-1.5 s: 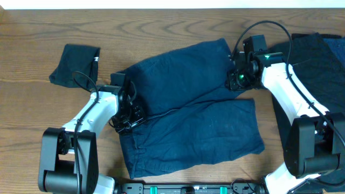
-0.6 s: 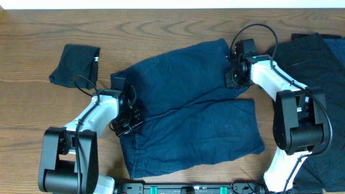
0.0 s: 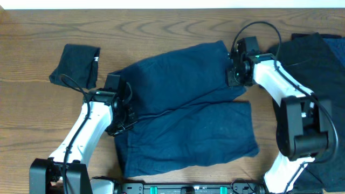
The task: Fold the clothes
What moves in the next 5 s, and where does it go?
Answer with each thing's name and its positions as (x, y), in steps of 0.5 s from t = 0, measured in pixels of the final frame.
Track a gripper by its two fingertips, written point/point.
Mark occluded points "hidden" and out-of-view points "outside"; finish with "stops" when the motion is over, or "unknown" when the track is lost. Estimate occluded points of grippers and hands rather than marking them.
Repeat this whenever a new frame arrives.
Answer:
navy blue shorts: (183, 113) (178, 114) (174, 115) (172, 115) (172, 115) (172, 115) (172, 115) (173, 110) (175, 99) (176, 93) (178, 91)
robot's left gripper: (129, 128)/(129, 128) (120, 129)/(120, 129) (115, 134)/(122, 131) (112, 125)/(125, 119) (121, 107)/(121, 107) (124, 118)/(125, 117) (125, 122)/(126, 121) (126, 111)/(127, 111) (129, 93)/(130, 93) (130, 89)/(130, 89) (124, 94)/(124, 94)
robot's right gripper: (227, 81)/(238, 79) (228, 77)/(239, 76) (231, 79)/(231, 79) (234, 83)/(234, 83) (234, 83)/(234, 83) (211, 97)/(211, 97) (209, 114)/(209, 114) (215, 111)/(215, 111) (215, 100)/(215, 100) (218, 87)/(221, 87) (232, 86)/(232, 86)

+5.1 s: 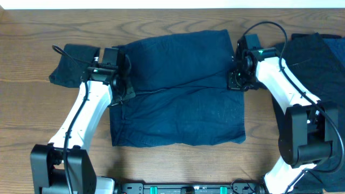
robot's left gripper: (123, 97)/(124, 97) (128, 119)/(128, 118) (128, 119)/(129, 119) (128, 120)/(129, 119) (128, 119)/(129, 119) (128, 120)/(129, 119) (128, 120)/(129, 119) (128, 120)/(129, 119) (128, 120)/(129, 120) (118, 110)/(126, 107) (107, 126)/(126, 118)
robot's right gripper: (233, 89)/(233, 89) (236, 94)/(236, 94) (245, 91)/(245, 91) (241, 107)/(241, 107) (236, 137)/(236, 137) (236, 149)/(236, 149) (235, 133)/(235, 133) (244, 135)/(244, 135) (246, 142)/(246, 142) (246, 130)/(251, 132) (241, 134)/(255, 140)

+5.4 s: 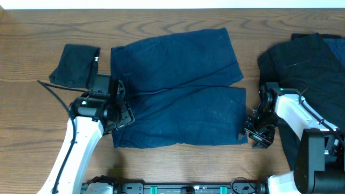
robot's left gripper: (111, 125)/(130, 117) (114, 127)/(133, 119) (114, 127)/(133, 120) (114, 127)/(133, 119) (114, 127)/(133, 119) (117, 140)/(135, 131) (121, 152)/(135, 141) (122, 149)/(134, 137) (119, 151)/(130, 139) (125, 147)/(126, 146) (125, 148)/(125, 147)
robot's right gripper: (239, 140)/(252, 148) (237, 136)/(248, 144) (236, 141)/(243, 147) (236, 140)/(243, 146) (239, 139)/(239, 139) (239, 139)/(239, 139) (239, 137)/(239, 137) (239, 136)/(239, 136) (239, 136)/(239, 136) (239, 135)/(239, 135) (242, 131)/(242, 131)

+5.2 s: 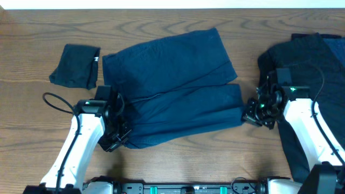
navy blue shorts: (172, 88) (170, 80) (171, 73) (168, 68) (170, 68) (170, 68) (170, 68) (170, 68) (171, 71) (178, 83) (188, 97)
robot's left gripper: (124, 143)/(124, 142) (119, 125)/(119, 124) (119, 101)/(119, 101) (108, 86)/(109, 85) (112, 73)/(113, 72) (115, 71)/(116, 70) (115, 69)/(115, 69) (117, 70)/(117, 70) (120, 80)/(120, 80) (129, 95)/(129, 95) (139, 104)/(139, 104)
robot's right gripper: (244, 120)/(244, 120) (240, 87)/(240, 87) (239, 63)/(239, 63) (229, 50)/(229, 50) (217, 47)/(217, 47) (212, 48)/(212, 48) (214, 46)/(214, 46) (211, 57)/(211, 57) (215, 67)/(215, 67) (228, 83)/(228, 83) (244, 90)/(244, 90)

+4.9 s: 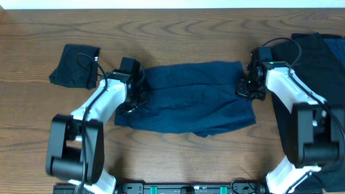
navy blue shorts: (188, 98) (187, 91) (186, 86) (185, 84) stops
robot's left gripper: (139, 107)/(140, 106) (132, 90)/(133, 89) (129, 79)/(129, 79) (123, 77)/(136, 70) (112, 70)/(125, 64) (129, 86)/(129, 86) (133, 94)/(134, 94) (134, 95)/(134, 94) (134, 91)/(135, 91) (135, 64)/(135, 64) (132, 67)/(133, 67)
robot's right gripper: (241, 95)/(241, 95) (248, 76)/(248, 76) (242, 65)/(242, 65) (235, 62)/(241, 63) (223, 55)/(235, 55) (211, 78)/(211, 78) (205, 80)/(205, 80) (204, 61)/(204, 61) (205, 52)/(214, 50) (218, 53)/(226, 52) (234, 59)/(244, 59)

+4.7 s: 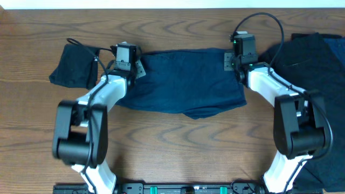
robot's left gripper: (132, 67)/(133, 66) (130, 65)/(131, 65) (119, 70)/(121, 70) (119, 92)/(121, 91) (120, 96)/(122, 95) (105, 91)/(121, 86) (110, 91)/(127, 88) (111, 95)/(127, 93) (109, 95)/(129, 91) (120, 93)/(124, 92) (121, 91)/(121, 91)
robot's right gripper: (228, 55)/(236, 55) (233, 59)/(246, 59) (238, 67)/(238, 67) (231, 94)/(231, 94) (233, 105)/(233, 105) (232, 105)/(234, 105) (232, 104)/(234, 105) (231, 104)/(235, 104) (231, 104)/(235, 104) (232, 104)/(235, 104) (228, 83)/(230, 83)

